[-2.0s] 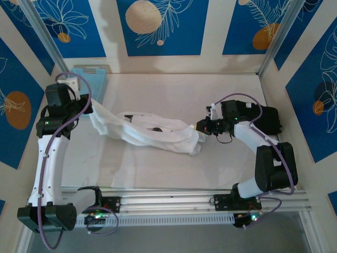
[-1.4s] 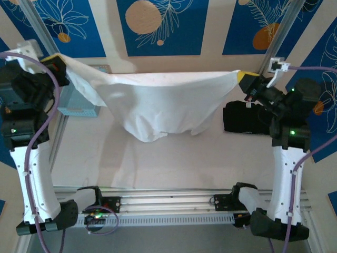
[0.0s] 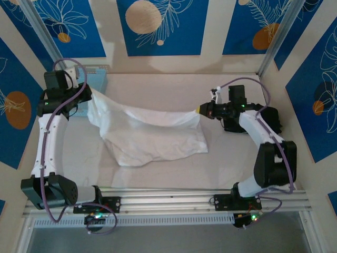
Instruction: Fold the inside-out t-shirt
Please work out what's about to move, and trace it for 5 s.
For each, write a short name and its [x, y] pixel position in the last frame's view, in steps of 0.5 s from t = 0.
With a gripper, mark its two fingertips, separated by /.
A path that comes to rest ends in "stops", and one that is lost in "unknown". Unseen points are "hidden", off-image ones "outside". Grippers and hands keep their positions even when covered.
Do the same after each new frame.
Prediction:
white t-shirt: [144, 132] [144, 133] [144, 133] [144, 133] [144, 133] [142, 124] [142, 118] [146, 121] [143, 111] [144, 110] [150, 120]
robot's left gripper: [87, 88]/[87, 88] [88, 87]/[88, 87] [88, 87]/[88, 87] [88, 87]/[88, 87] [89, 87]/[89, 87] [68, 73]/[68, 73] [14, 49]/[15, 49] [72, 51]/[72, 51] [50, 60]/[50, 60] [27, 38]/[27, 38] [96, 41]/[96, 41]
robot's right gripper: [198, 110]/[198, 110] [192, 117]/[193, 118] [193, 121]/[196, 123] [193, 120]/[196, 122] [193, 122]/[193, 122] [226, 85]/[226, 85] [260, 75]/[261, 75] [236, 66]/[237, 66] [256, 79]/[257, 79] [276, 72]/[276, 72] [229, 54]/[229, 54]

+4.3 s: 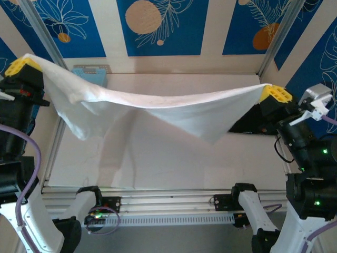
white t-shirt: [141, 106] [148, 116] [150, 124] [149, 125] [149, 125] stops
robot's left gripper: [27, 56]/[27, 56] [61, 28]/[61, 28] [112, 55]/[121, 54] [149, 97]/[159, 101] [174, 146]/[178, 155] [178, 151]/[179, 154] [180, 149]/[180, 149] [175, 149]/[175, 149] [173, 146]/[173, 146] stops
robot's right gripper: [274, 82]/[274, 82] [257, 53]/[258, 53] [210, 67]/[215, 67] [200, 121]/[209, 122] [196, 147]/[203, 148] [201, 146]/[202, 146] [206, 136]/[206, 136] [210, 132]/[211, 133] [220, 128]/[221, 128] [204, 120]/[207, 120] [199, 125]/[208, 124]

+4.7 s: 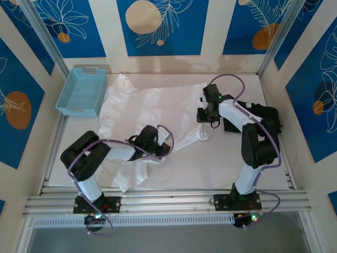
robot's left gripper: [171, 146]/[171, 146] [172, 147]/[172, 147] [172, 147]/[172, 147] [172, 147]/[172, 147] [172, 147]/[172, 147] [172, 147]/[172, 147] [172, 147]/[172, 147] [172, 147]/[172, 147] [174, 146]/[174, 146] [180, 141]/[180, 141] [173, 139]/[179, 144]
robot's right gripper: [203, 119]/[208, 119] [197, 130]/[206, 128] [215, 128]/[222, 127] [210, 125]/[219, 125] [208, 126]/[213, 126] [205, 125]/[212, 124] [204, 127]/[212, 124] [207, 126]/[211, 125] [213, 122]/[214, 122] [219, 122]/[220, 122] [224, 122]/[225, 122]

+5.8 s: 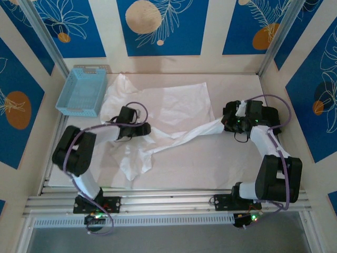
white t-shirt: [151, 120] [153, 117] [155, 114] [155, 114] [155, 114] [155, 114] [155, 114] [155, 114] [155, 114] [155, 112] [156, 111]
robot's left gripper: [139, 129]/[150, 128] [141, 121]/[152, 121] [122, 156]/[130, 155] [131, 149]/[131, 149] [127, 137]/[128, 137] [148, 130]/[156, 132] [141, 139]/[151, 144] [147, 134]/[154, 143] [150, 135]/[152, 138] [140, 124]/[140, 124] [130, 122]/[130, 122]
robot's right gripper: [226, 120]/[226, 120] [228, 116]/[228, 116] [224, 116]/[225, 116] [225, 116]/[225, 116] [225, 115]/[225, 116] [225, 116]/[225, 116] [223, 117]/[224, 117] [223, 117]/[224, 117] [223, 117]/[224, 117] [225, 115]/[225, 115] [235, 108]/[235, 108]

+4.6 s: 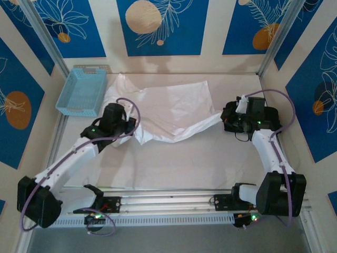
white t-shirt: [155, 112] [157, 111] [163, 112] [164, 100] [159, 112] [163, 119] [154, 113] [146, 106] [148, 112] [151, 117] [153, 120]
robot's left gripper: [133, 118]/[133, 118] [133, 126]/[133, 126] [130, 128]/[130, 128] [91, 87]/[91, 87] [60, 56]/[61, 56] [87, 38]/[87, 38] [71, 22]/[71, 22] [9, 44]/[9, 44] [85, 27]/[85, 27] [124, 68]/[133, 67] [120, 95]/[130, 91]
robot's right gripper: [225, 114]/[226, 114] [239, 107]/[239, 107] [241, 109]/[241, 109] [255, 83]/[256, 83] [276, 74]/[277, 74] [253, 52]/[253, 52] [264, 35]/[264, 35] [296, 63]/[297, 63] [257, 45]/[257, 45] [213, 73]/[219, 74] [219, 112]/[227, 115]

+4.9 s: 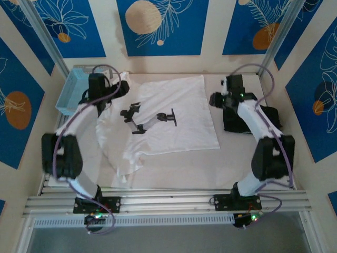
white t-shirt: [153, 120] [153, 120] [153, 120] [155, 119] [156, 118] [159, 115] [162, 112] [166, 109] [169, 123] [159, 121] [146, 114]
robot's left gripper: [117, 87]/[128, 84] [123, 122]/[134, 120] [122, 135]/[133, 133] [124, 161]/[136, 161] [131, 179]/[142, 181] [132, 177]/[137, 177] [128, 166]/[128, 166] [80, 95]/[80, 95] [80, 47]/[80, 47] [90, 51]/[90, 51] [28, 58]/[28, 58]
robot's right gripper: [216, 100]/[224, 102] [216, 143]/[224, 147] [221, 145]/[221, 145] [232, 130]/[233, 131] [230, 129]/[231, 129] [230, 129]/[230, 129] [233, 123]/[233, 123] [266, 79]/[266, 79] [261, 62]/[262, 62] [244, 62]/[244, 62] [275, 66]/[275, 66]

